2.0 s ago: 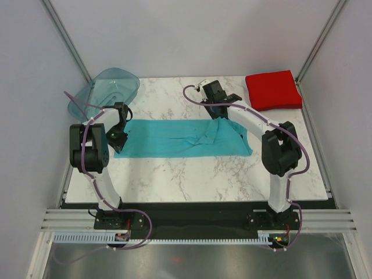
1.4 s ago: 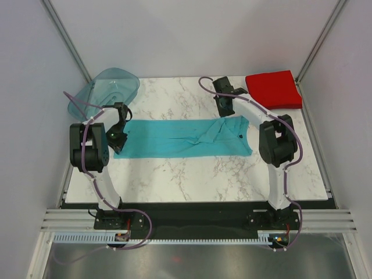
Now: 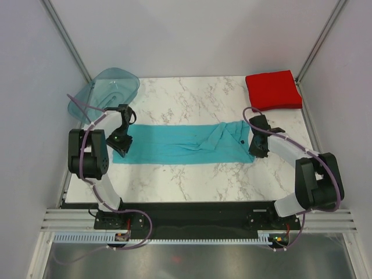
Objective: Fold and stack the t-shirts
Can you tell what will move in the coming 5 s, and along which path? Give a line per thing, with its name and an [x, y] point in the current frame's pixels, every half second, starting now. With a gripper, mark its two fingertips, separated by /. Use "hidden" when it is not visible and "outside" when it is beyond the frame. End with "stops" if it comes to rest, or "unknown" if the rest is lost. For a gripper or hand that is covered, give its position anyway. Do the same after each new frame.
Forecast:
robot's left gripper: [122, 156]/[125, 153] [128, 126]/[133, 122] [147, 133]/[152, 132] stops
robot's right gripper: [254, 155]/[256, 156] [225, 136]/[234, 139] [212, 138]/[220, 143] [211, 143]/[218, 148] [210, 142]/[215, 145] [198, 124]/[202, 127] [200, 125]/[205, 127] [204, 131]/[211, 135] [204, 132]/[207, 135] [199, 130]/[199, 130] [190, 128]/[195, 130]

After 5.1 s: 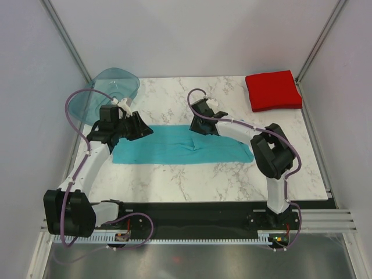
teal t-shirt: [184, 144] [184, 144] [184, 144] [185, 144] [185, 142] [186, 137] [184, 132] stops
robot's left gripper: [147, 133]/[152, 131] [147, 146]/[151, 143] [139, 159]/[143, 155] [129, 141]/[133, 136] [122, 148]/[124, 143] [126, 142]/[130, 139] [141, 133]/[145, 131] [132, 132]/[137, 131] [126, 127]/[132, 127] [125, 127]/[131, 126] [125, 125]/[130, 123]
robot's right gripper: [193, 128]/[198, 130] [225, 140]/[226, 141] [233, 140]/[235, 140] [233, 136]/[234, 137] [228, 134]/[230, 135] [223, 114]/[225, 114] [217, 103]/[220, 104] [169, 132]/[174, 133] [141, 158]/[141, 158] [125, 161]/[125, 161] [125, 170]/[125, 170]

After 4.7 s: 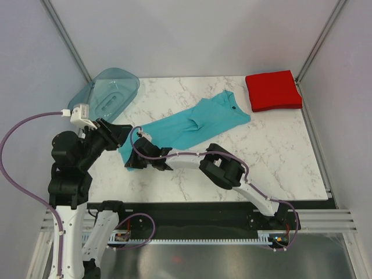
teal t-shirt: [185, 130] [185, 130] [185, 130] [185, 130] [186, 138] [189, 142] [189, 142] [188, 141] [191, 137] [194, 133] [194, 133]
robot's left gripper: [125, 126]/[131, 124] [125, 125]/[130, 123] [125, 125]/[131, 123] [124, 124]/[131, 122] [128, 125]/[134, 123] [135, 129]/[141, 126] [148, 143]/[153, 141] [145, 141]/[150, 139] [145, 140]/[150, 138] [148, 140]/[153, 138] [158, 148]/[161, 146]
robot's right gripper: [126, 166]/[126, 166] [125, 170]/[125, 170] [128, 159]/[128, 159] [133, 165]/[133, 165] [150, 182]/[150, 182] [168, 190]/[168, 190] [200, 134]/[203, 135] [222, 118]/[224, 119] [223, 103]/[225, 103] [222, 102]/[225, 102] [205, 122]/[211, 123]

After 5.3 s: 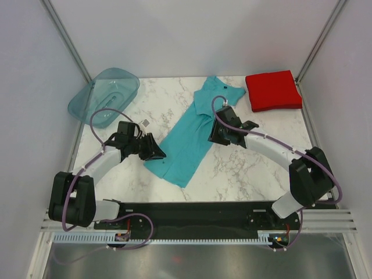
teal t-shirt: [194, 133] [194, 133] [194, 133] [194, 138] [201, 144] [201, 144] [200, 143] [200, 138] [201, 134] stops
robot's left gripper: [163, 156]/[165, 155] [153, 139]/[156, 138] [148, 139]/[152, 136] [152, 141]/[156, 139] [161, 148]/[165, 146] [158, 137]/[162, 135] [156, 136]/[161, 134] [156, 136]/[160, 135] [159, 150]/[163, 148] [167, 172]/[171, 171] [168, 184]/[172, 183]
robot's right gripper: [209, 140]/[214, 141] [182, 176]/[189, 178] [180, 183]/[184, 184] [185, 194]/[186, 194] [211, 179]/[217, 180] [215, 102]/[226, 104] [214, 105]/[223, 105] [205, 94]/[215, 93] [202, 90]/[212, 88] [213, 112]/[221, 114] [219, 183]/[228, 184]

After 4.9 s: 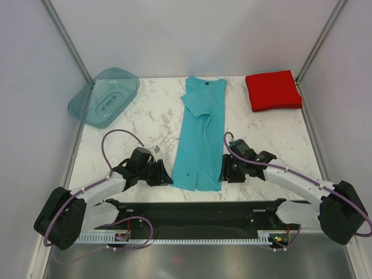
robot's left gripper: [168, 183]/[172, 182] [170, 185]/[172, 185] [171, 185]/[171, 185] [172, 187]/[172, 187] [172, 192]/[172, 192] [171, 193]/[172, 192] [170, 188]/[175, 187] [168, 190]/[173, 189] stops
robot's right gripper: [219, 180]/[227, 181] [219, 189]/[227, 191] [216, 185]/[224, 188] [218, 182]/[221, 183] [217, 187]/[217, 187] [219, 193]/[219, 193] [217, 191]/[221, 191] [213, 188]/[218, 189] [215, 187]/[218, 187] [220, 192]/[222, 192] [219, 189]/[224, 189]

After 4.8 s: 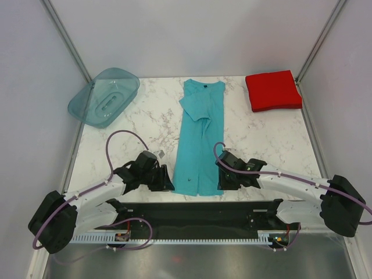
teal t-shirt: [200, 138] [200, 138] [200, 138] [200, 138] [201, 137] [201, 128] [201, 121] [201, 117] stops
robot's left gripper: [169, 189]/[174, 188] [170, 191]/[174, 190] [174, 190]/[174, 190] [175, 192]/[175, 192] [181, 184]/[181, 184] [186, 158]/[186, 158] [184, 128]/[184, 128] [183, 114]/[183, 114] [183, 110]/[183, 110] [171, 108]/[175, 106] [178, 140]/[182, 138]
robot's right gripper: [218, 188]/[223, 188] [220, 193]/[225, 193] [222, 193]/[222, 193] [223, 193]/[223, 193] [220, 184]/[220, 184] [219, 160]/[219, 160] [216, 131]/[216, 131] [223, 117]/[223, 117] [222, 115]/[222, 115] [221, 115]/[227, 116] [220, 143]/[226, 144]

